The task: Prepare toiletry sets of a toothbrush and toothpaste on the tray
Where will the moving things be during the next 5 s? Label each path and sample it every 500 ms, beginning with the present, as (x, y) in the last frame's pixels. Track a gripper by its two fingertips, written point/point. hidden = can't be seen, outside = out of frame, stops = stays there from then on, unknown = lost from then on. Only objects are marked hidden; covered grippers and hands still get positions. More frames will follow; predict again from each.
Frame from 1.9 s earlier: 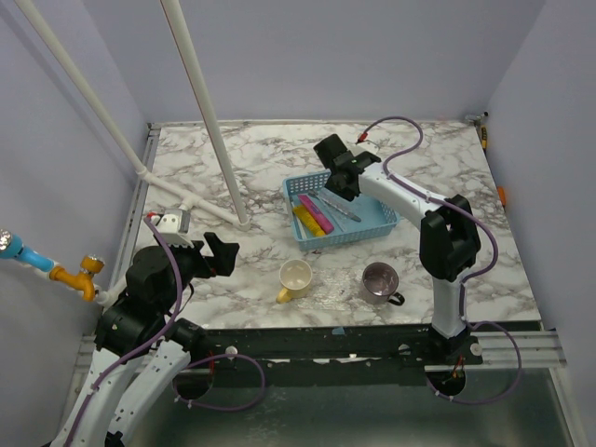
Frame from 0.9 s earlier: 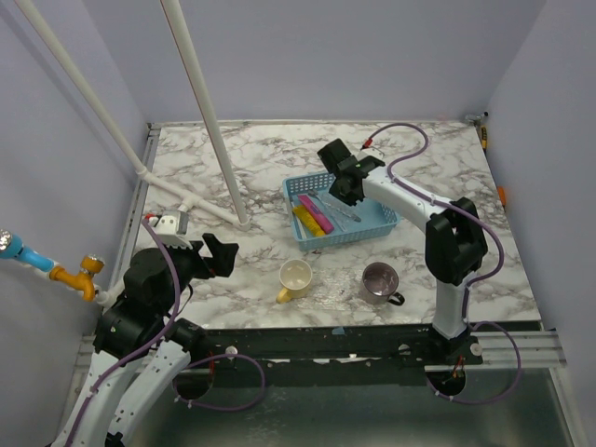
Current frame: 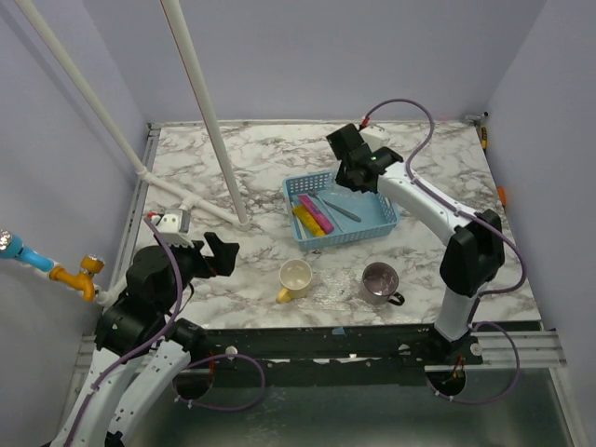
clear plastic holder: (343, 186) (342, 192) (335, 221) (336, 251) (336, 276) stops
robot's right gripper: (347, 180)/(349, 181) (348, 184)/(350, 185) (337, 221)/(339, 221) (343, 257)/(345, 257) (341, 273)/(343, 273) (338, 278)/(340, 278) (338, 279)/(339, 279) (338, 280)/(339, 281) (337, 281)/(338, 282) (337, 288)/(338, 288) (336, 287)/(340, 288)

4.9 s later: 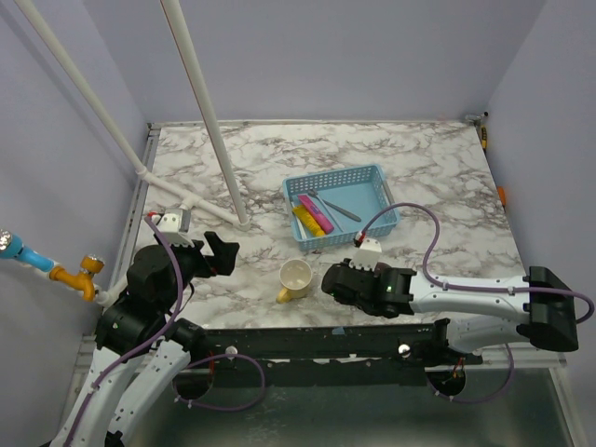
pink toothpaste tube: (316, 213) (316, 213) (316, 213) (316, 213) (316, 213) (316, 213) (316, 213) (316, 213) (319, 215) (326, 219) (328, 219)
grey toothbrush: (335, 207) (335, 207) (335, 207) (335, 207) hidden (335, 207) (335, 207) (335, 207) (339, 208) (346, 210) (349, 212)
robot's right gripper: (336, 287)/(339, 287) (336, 286)/(344, 287) (331, 273)/(340, 274) (323, 240)/(337, 239) (323, 217)/(335, 215) (309, 208)/(320, 206) (306, 205)/(317, 203) (311, 209)/(320, 207) (313, 210)/(322, 208) (322, 211)/(326, 211) (328, 211)/(331, 210)

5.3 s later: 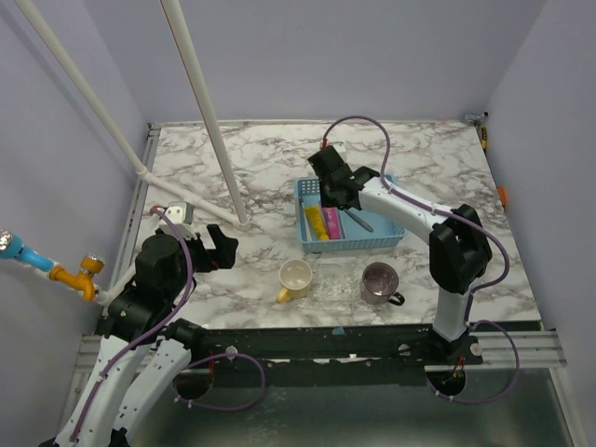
pink toothpaste tube: (330, 220) (330, 220) (330, 220) (330, 220) (331, 219) (331, 206) (325, 206) (308, 236) (290, 258) (279, 272) (275, 273)
robot's left gripper: (202, 240)/(236, 239) (203, 240)/(236, 240) (203, 240)/(236, 240) (203, 240)/(236, 240) (202, 240)/(236, 239) (204, 240)/(237, 240) (219, 241)/(250, 245) (242, 253)/(267, 258) (254, 253)/(274, 262) (261, 265)/(274, 270) (266, 272)/(273, 275)
robot's right gripper: (331, 200)/(331, 200) (330, 209)/(340, 208) (327, 218)/(340, 217) (326, 226)/(339, 224) (329, 227)/(335, 226) (332, 207)/(338, 207) (327, 215)/(331, 214) (318, 246)/(322, 242) (300, 277)/(303, 273) (289, 288)/(291, 283) (285, 285)/(288, 280)

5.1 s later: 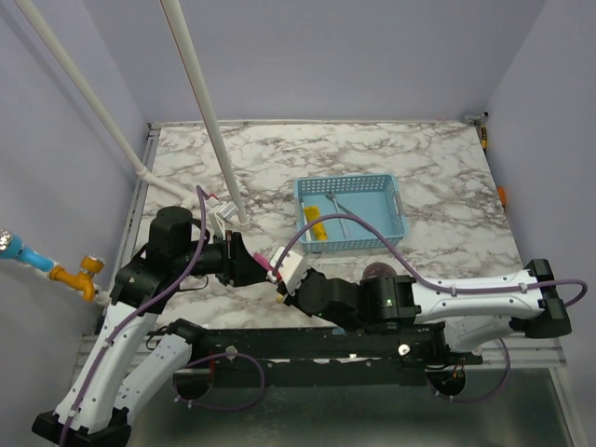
pink toothpaste tube: (275, 273) (274, 272) (275, 272) (292, 280) (310, 280) (315, 269) hidden hidden hidden hidden hidden
robot's left gripper: (267, 273)/(272, 275) (270, 273)/(270, 273) (269, 271)/(269, 272) (283, 279)/(283, 279) (304, 278)/(304, 278) (316, 261)/(316, 261) (327, 263)/(328, 263) (333, 264)/(334, 264) (335, 263)/(335, 263) (329, 265)/(330, 265) (329, 269)/(329, 269)
robot's right gripper: (285, 285)/(288, 281) (285, 286)/(289, 279) (291, 292)/(306, 271) (316, 244)/(339, 232) (365, 197)/(390, 197) (387, 206)/(410, 211) (388, 205)/(410, 211) (386, 208)/(409, 214) stops

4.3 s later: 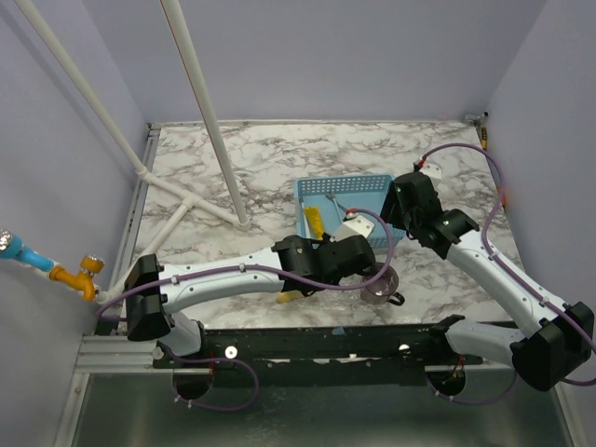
robot's left gripper: (330, 265)/(331, 266) (329, 268)/(329, 268) (330, 271)/(330, 271) (330, 271)/(330, 272) (326, 269)/(334, 275) (325, 260)/(338, 269) (309, 250)/(325, 260) (293, 257)/(305, 267) (272, 256)/(284, 264) (265, 265)/(276, 272) (265, 268)/(276, 277)
robot's right gripper: (385, 210)/(407, 216) (385, 210)/(407, 216) (384, 210)/(406, 215) (384, 210)/(406, 216) (383, 211)/(405, 216) (376, 207)/(399, 212) (356, 209)/(376, 209) (336, 206)/(352, 204) (327, 192)/(344, 191) (320, 200)/(337, 199) (312, 215)/(329, 212)

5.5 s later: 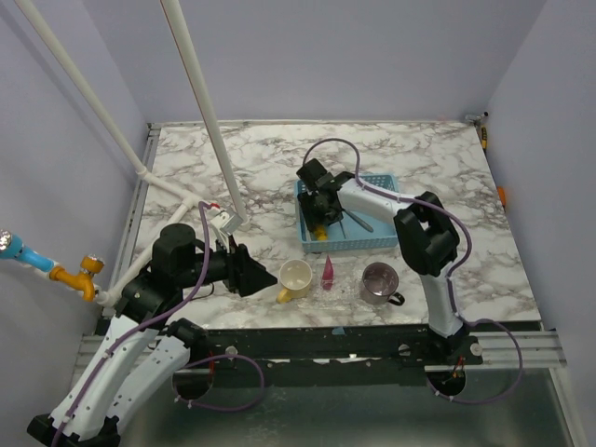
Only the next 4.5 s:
yellow toothpaste tube: (316, 223) (318, 223) (320, 220) (323, 208) (319, 201) (309, 210) (293, 240) (280, 249) (265, 247) (262, 245)
robot's left gripper: (267, 269)/(277, 278) (267, 269)/(277, 278) (267, 268)/(277, 278) (267, 269)/(277, 278) (268, 269)/(277, 278) (276, 266)/(282, 277) (280, 265)/(281, 277) (281, 263)/(281, 275) (278, 266)/(277, 278) (277, 269)/(277, 275)
robot's right gripper: (312, 228)/(328, 223) (317, 226)/(323, 224) (320, 222)/(325, 221) (322, 204)/(326, 204) (319, 193)/(322, 193) (302, 211)/(303, 210) (286, 237)/(286, 236) (272, 244)/(272, 243) (260, 241)/(260, 240) (255, 243)/(256, 241)

